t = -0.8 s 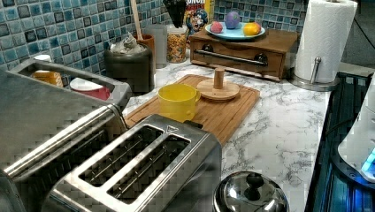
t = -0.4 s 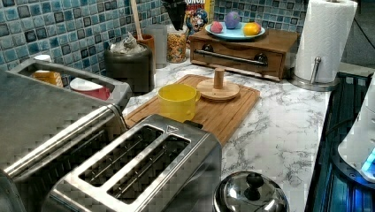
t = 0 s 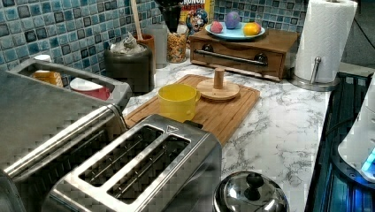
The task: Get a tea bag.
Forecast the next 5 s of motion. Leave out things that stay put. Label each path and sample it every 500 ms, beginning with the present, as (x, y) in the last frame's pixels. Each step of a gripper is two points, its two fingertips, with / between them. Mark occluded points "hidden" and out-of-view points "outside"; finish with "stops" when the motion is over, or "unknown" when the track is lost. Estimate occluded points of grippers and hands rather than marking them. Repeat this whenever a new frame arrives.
black robot gripper: (172, 32)/(175, 32) (156, 25)/(159, 25) (143, 22)/(150, 21) (137, 25)/(152, 24) (131, 28)/(153, 26) (124, 32)/(153, 30) (130, 43)/(150, 42) (131, 48)/(137, 47) outside outside outside

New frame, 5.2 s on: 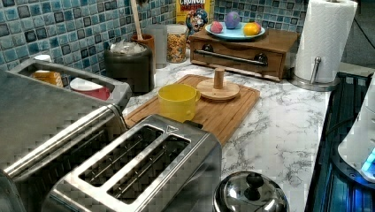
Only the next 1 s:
tea bag: (141, 2) (158, 24) (161, 29)
black robot gripper: (141, 4)/(144, 4) (160, 24)/(163, 24) (164, 30)/(167, 30)

